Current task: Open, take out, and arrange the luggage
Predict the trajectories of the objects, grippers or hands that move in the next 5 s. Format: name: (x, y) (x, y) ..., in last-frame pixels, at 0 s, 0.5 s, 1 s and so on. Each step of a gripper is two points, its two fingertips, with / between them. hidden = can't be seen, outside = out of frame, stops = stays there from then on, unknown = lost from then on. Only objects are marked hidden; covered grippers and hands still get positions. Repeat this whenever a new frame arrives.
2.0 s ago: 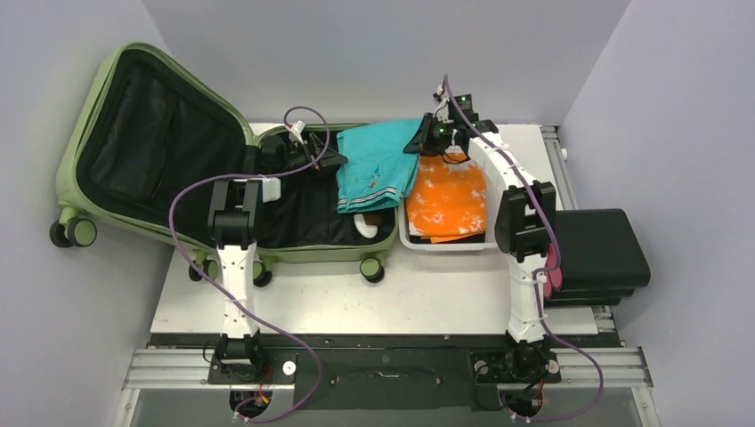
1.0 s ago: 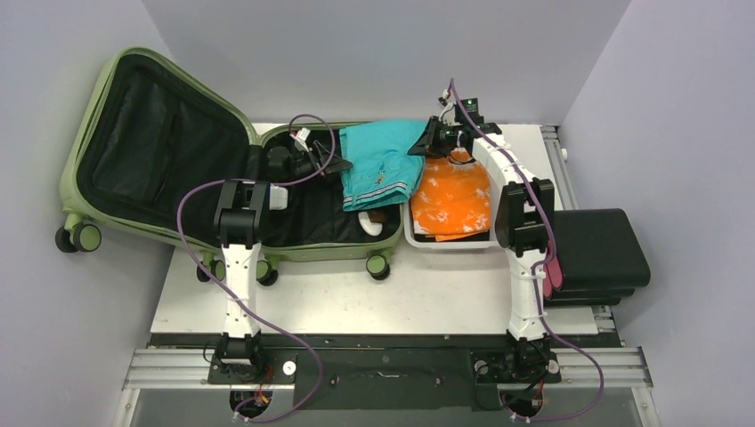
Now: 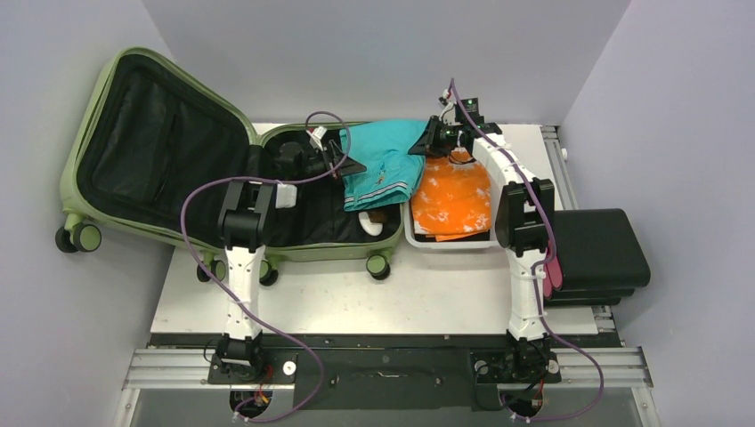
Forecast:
folded teal garment: (382, 165) (383, 164) (383, 161) (382, 159) (382, 148) (390, 148) (410, 159) (438, 177) (461, 192) stops
left gripper: (366, 168)/(357, 172) (366, 168)/(359, 172) (364, 160)/(358, 164) (364, 154)/(358, 159) (365, 140)/(359, 144) (374, 138)/(368, 143) (395, 150)/(389, 154) (422, 172)/(416, 175) (445, 190)/(438, 192) (441, 185)/(435, 187) (442, 184)/(431, 186)
right gripper: (408, 152)/(415, 155) (409, 151)/(416, 155) (414, 155)/(421, 158) (410, 155)/(417, 159) (407, 143)/(414, 147) (414, 138)/(421, 143) (434, 148)/(441, 152) (461, 166)/(468, 169) (484, 180)/(491, 183) (476, 180)/(483, 182) (478, 173)/(489, 177)

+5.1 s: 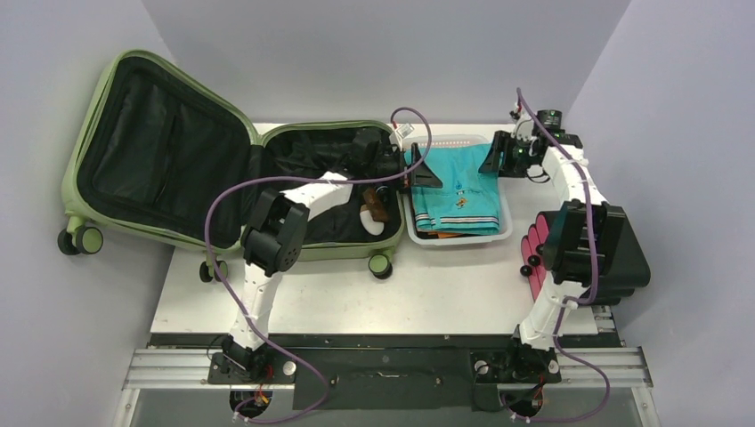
left gripper: (442, 184)/(429, 185) (415, 146)/(401, 151) (411, 145)/(397, 150) (392, 137)/(377, 142) (362, 135)/(346, 142) (349, 139)/(332, 145) (335, 152)/(318, 160) (319, 167)/(303, 178) (303, 182)/(287, 196) (296, 187)/(286, 207) (295, 189)/(287, 210)
right gripper: (479, 171)/(492, 176) (485, 128)/(499, 135) (435, 163)/(449, 168) (449, 142)/(462, 147) (473, 171)/(484, 173) (473, 175)/(485, 178) (459, 178)/(475, 188) (443, 185)/(464, 202) (427, 192)/(453, 217) (408, 222)/(434, 239) (399, 239)/(423, 250)

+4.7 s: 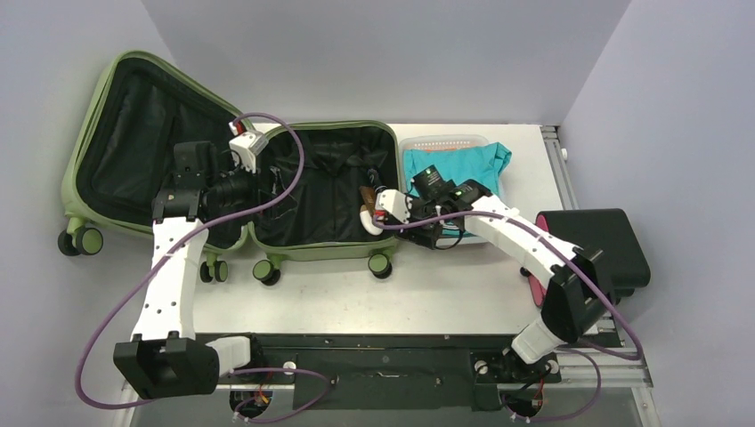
folded teal garment: (455, 190) (456, 189) (464, 175) (491, 161) (520, 152) (538, 150) stops
white plastic basket: (457, 190) (457, 189) (461, 176) (488, 161) (517, 149) (536, 148) (541, 149) stops
right gripper: (402, 234)/(427, 247) (398, 239)/(422, 250) (411, 218)/(434, 230) (427, 191)/(451, 209) (452, 175)/(477, 194) (470, 177)/(498, 197) (471, 171)/(499, 194) (462, 157)/(484, 181) (462, 164)/(481, 184) (471, 155)/(486, 177) (464, 132)/(478, 162)

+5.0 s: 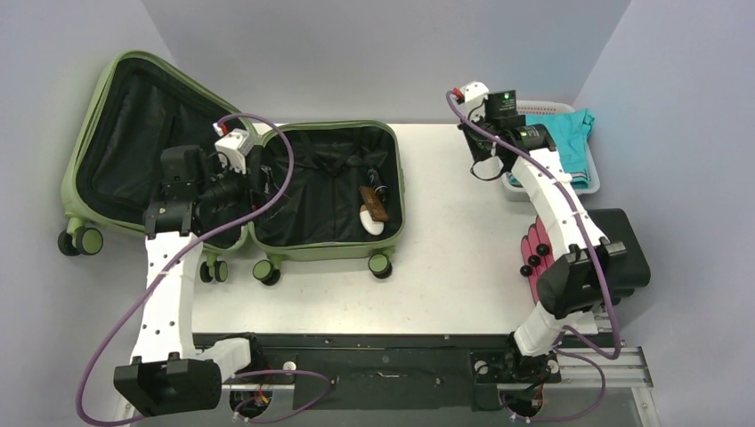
green suitcase: (232, 168) (232, 168) (232, 168) (232, 168) (232, 168) (230, 166) (227, 163) (221, 162) (209, 163) stops
white oval item: (372, 221) (372, 221) (372, 221) (372, 221) (372, 221) (367, 222) (360, 223) (351, 227) (337, 233) stops
brown rectangular item: (374, 204) (374, 204) (374, 204) (374, 204) (374, 204) (369, 205) (364, 206) (354, 209) (341, 215) stops
small dark bottle: (377, 184) (377, 184) (377, 184) (377, 184) (377, 184) (373, 184) (368, 185) (360, 188) (349, 194) stops
left gripper: (284, 186)/(277, 209) (189, 160)/(178, 171) (94, 133)/(78, 133) (76, 129)/(58, 127) (90, 127)/(73, 127) (105, 120)/(88, 119) (126, 111)/(108, 109) (136, 103)/(118, 101) (125, 97)/(106, 96) (193, 100)/(174, 110) (294, 116)/(276, 139)
right gripper: (464, 132)/(478, 162) (431, 150)/(443, 176) (398, 167)/(408, 190) (393, 173)/(403, 196) (396, 174)/(405, 196) (392, 178)/(402, 201) (387, 183)/(396, 206) (378, 191)/(388, 213) (367, 199)/(377, 220) (390, 177)/(402, 206) (427, 156)/(442, 193)

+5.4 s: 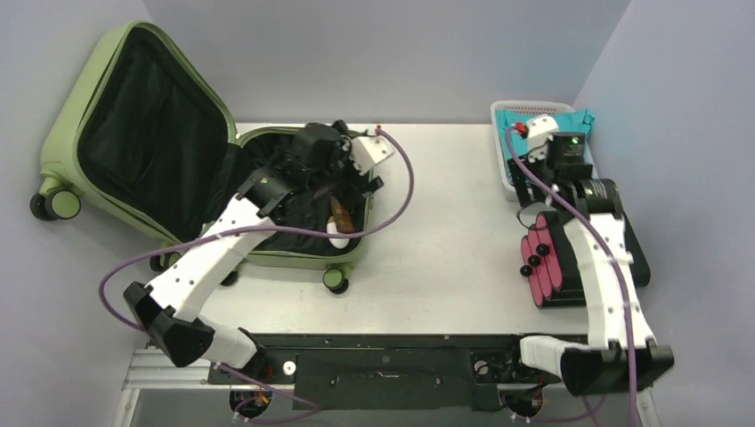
black organizer with pink drawers: (586, 257) (586, 257) (586, 257) (586, 257) (573, 257) (546, 255) (529, 255) (521, 258) stops
left gripper: (381, 183)/(363, 198) (434, 219)/(399, 239) (454, 220)/(418, 241) (464, 225)/(428, 247) (463, 222)/(428, 245) (457, 223)/(425, 245) (464, 227)/(436, 250) (479, 229)/(457, 253) (480, 209)/(461, 236) (467, 190)/(451, 223) (450, 205)/(441, 241)
right gripper: (511, 163)/(523, 205) (606, 230)/(649, 244) (639, 239)/(672, 251) (630, 229)/(644, 244) (610, 222)/(618, 239) (579, 221)/(592, 240) (563, 224)/(577, 244) (558, 231)/(571, 250) (561, 218)/(571, 233) (568, 213)/(575, 227) (575, 232)/(582, 257)

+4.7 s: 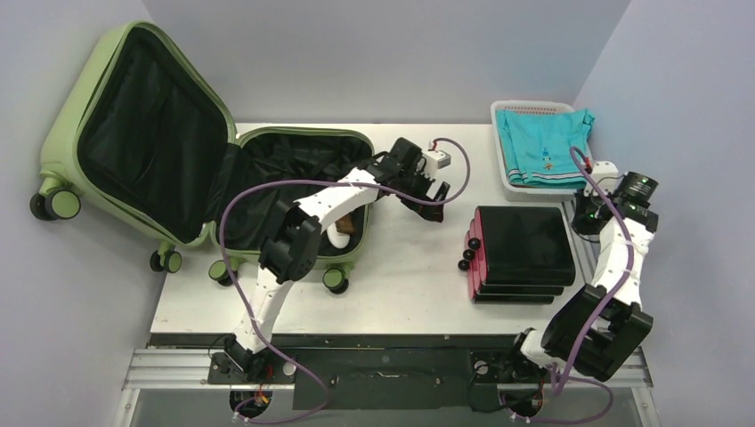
black organizer with pink drawers: (519, 255) (519, 255) (519, 255) (516, 251) (501, 233) (493, 225) stops
left gripper: (448, 186)/(438, 221) (451, 220)/(445, 259) (440, 209)/(437, 248) (429, 195)/(429, 234) (425, 178)/(427, 215) (434, 174)/(436, 211) (443, 180)/(443, 215) (447, 188)/(445, 218) (449, 189)/(446, 218) (446, 186)/(445, 216) (442, 189)/(442, 216)
right gripper: (574, 218)/(582, 234) (576, 244)/(583, 277) (564, 259)/(573, 288) (551, 269)/(563, 295) (533, 248)/(548, 278) (525, 238)/(536, 270) (531, 232)/(539, 264) (542, 220)/(547, 254) (542, 211)/(547, 244) (530, 208)/(536, 239) (519, 210)/(526, 241)

